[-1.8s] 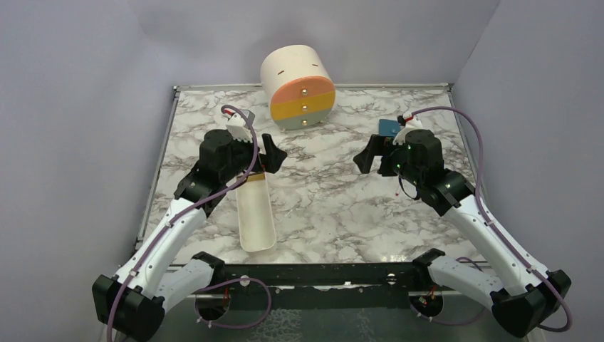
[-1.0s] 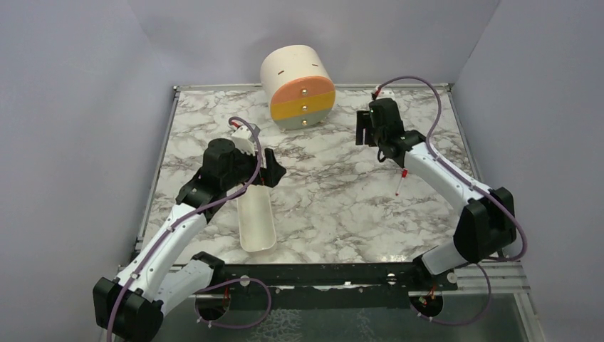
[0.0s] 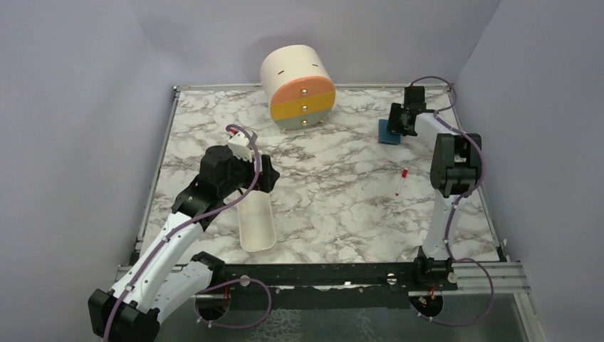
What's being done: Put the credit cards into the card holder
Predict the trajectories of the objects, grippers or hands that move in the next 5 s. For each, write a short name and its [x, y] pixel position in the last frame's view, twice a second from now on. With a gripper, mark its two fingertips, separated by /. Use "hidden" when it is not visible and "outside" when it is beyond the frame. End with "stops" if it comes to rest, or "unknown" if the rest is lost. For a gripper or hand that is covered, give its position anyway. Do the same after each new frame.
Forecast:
blue card holder: [389, 131] [375, 145] [358, 163] [342, 184] [341, 190] [341, 190] [341, 190] [339, 188] [326, 177] [314, 175] [314, 179]
robot's left gripper: [254, 166]/[279, 174] [252, 165]/[278, 173] [250, 164]/[276, 171] [244, 161]/[271, 168] [243, 161]/[269, 167] [242, 161]/[269, 167] [242, 161]/[269, 167] [244, 162]/[270, 167] [277, 167]/[296, 169] [296, 175]/[312, 175] [302, 176]/[311, 176]
robot's right gripper: [389, 130]/[404, 133] [384, 137]/[393, 139] [356, 164]/[365, 164] [344, 185]/[354, 184] [343, 185]/[352, 184] [342, 189]/[349, 187] [345, 187]/[347, 187] [344, 187]/[346, 187] [332, 174]/[333, 173] [319, 175]/[320, 174] [318, 176]/[319, 176]

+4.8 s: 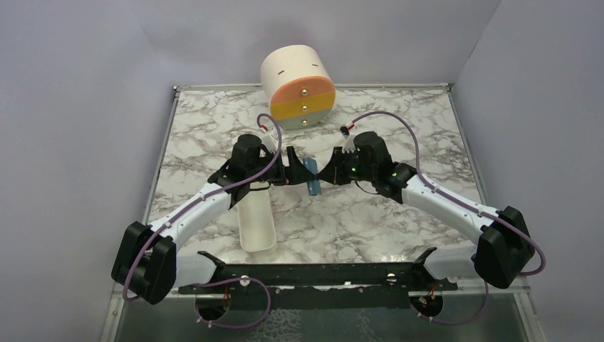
blue card holder: [312, 176] [317, 185] [322, 195] [323, 197] [316, 194] [314, 194] [318, 196] [323, 196] [328, 196] [323, 196] [319, 196]
robot's left gripper: [300, 177]/[315, 176] [304, 178]/[305, 178] [300, 185]/[308, 185] [298, 184]/[311, 184] [299, 188]/[313, 188] [297, 190]/[311, 191] [296, 189]/[310, 190] [299, 192]/[312, 192] [306, 189]/[319, 189] stops
robot's right gripper: [318, 176]/[319, 176] [322, 181]/[324, 181] [333, 191]/[334, 191] [337, 194]/[338, 194] [323, 187]/[324, 186] [322, 184]/[323, 184] [344, 192]/[345, 192] [354, 200]/[356, 200] [342, 190]/[343, 190] [337, 189]/[339, 188] [333, 189]/[334, 189]

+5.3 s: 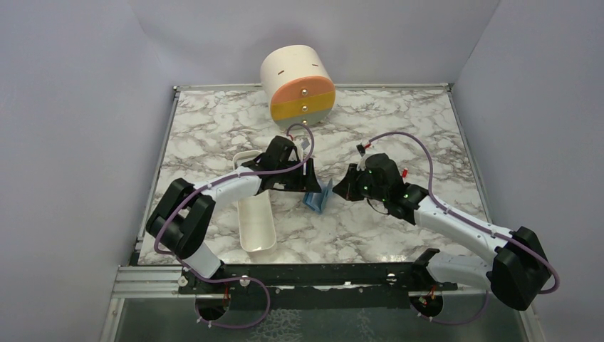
blue card holder: [318, 197] [321, 197] [324, 197] [327, 197] [327, 199] [327, 202] stops
robot's left gripper: [309, 190]/[321, 190] [311, 191]/[319, 191] [314, 192]/[317, 192] [318, 194]/[318, 194] [320, 195]/[321, 195] stops
robot's right gripper: [334, 189]/[335, 189] [341, 193]/[342, 193] [345, 193]/[346, 193] [344, 192]/[352, 192] [324, 191]/[334, 190] [320, 200]/[331, 201] [317, 201]/[328, 202] [318, 205]/[329, 206] [324, 207]/[330, 207] [326, 208]/[331, 208] [324, 205]/[335, 205]

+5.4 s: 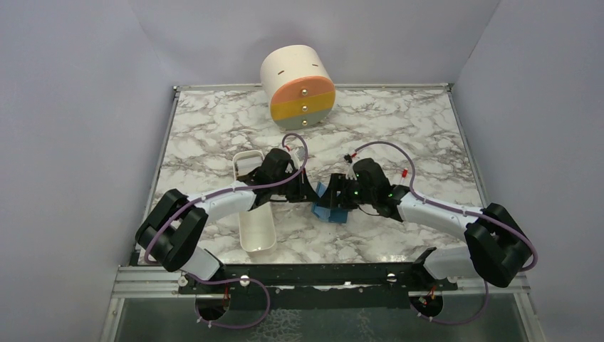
robot's left gripper: [319, 199]/[319, 199] [319, 198]/[319, 198] [318, 198]/[319, 198] [318, 201]/[318, 201] [316, 202]/[316, 202] [316, 201]/[316, 201] [315, 201]/[315, 201] [314, 201]/[314, 201] [316, 198]/[316, 198] [310, 196]/[317, 194] [290, 177]/[305, 175]
robot's right gripper: [318, 203]/[331, 204] [318, 206]/[330, 207] [322, 209]/[331, 210] [322, 210]/[333, 210] [318, 205]/[333, 206] [315, 208]/[329, 209] [317, 210]/[331, 211] [333, 206]/[349, 207] [331, 194]/[345, 195] [320, 197]/[335, 199] [313, 196]/[329, 198]

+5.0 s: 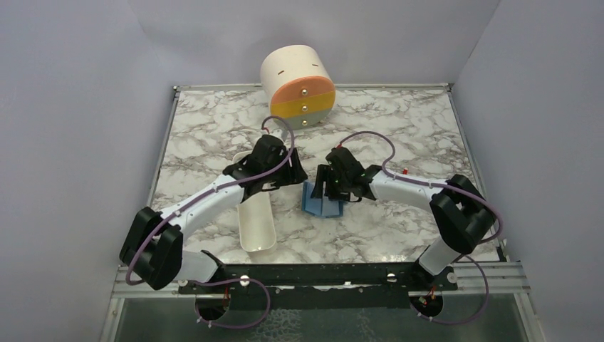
robot's left gripper: [291, 178]/[305, 176] [257, 161]/[271, 164] [255, 159]/[267, 169] [249, 160]/[258, 175] [247, 162]/[255, 179] [248, 159]/[254, 176] [248, 160]/[254, 176] [247, 161]/[252, 174] [247, 161]/[252, 173] [248, 162]/[251, 171] [252, 162]/[252, 162]

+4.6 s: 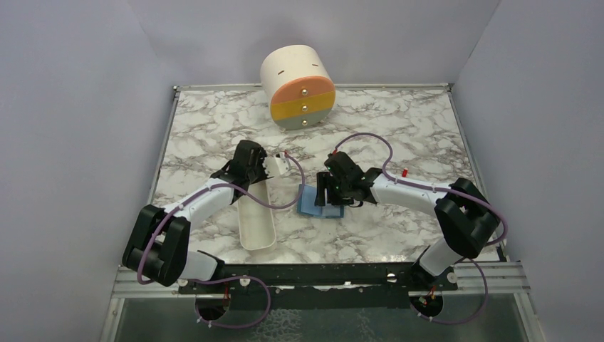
gold credit card: hidden hidden hidden hidden hidden [252, 177] [252, 172] [257, 166] [286, 166] [305, 184] [318, 199]
robot's left gripper: [248, 161]/[251, 170] [251, 162]/[252, 164] [252, 163]/[257, 174] [252, 162]/[254, 169] [251, 163]/[253, 167] [251, 166]/[251, 166] [251, 155]/[251, 155] [258, 145]/[258, 145] [285, 156]/[285, 156] [303, 179]/[303, 179] [314, 192]/[314, 192]
robot's right gripper: [316, 203]/[333, 203] [316, 203]/[333, 203] [315, 203]/[332, 203] [314, 203]/[331, 202] [314, 203]/[331, 202] [314, 202]/[330, 201] [314, 202]/[330, 202] [314, 204]/[330, 203] [323, 200]/[332, 199] [327, 200]/[335, 199] [332, 206]/[339, 206]

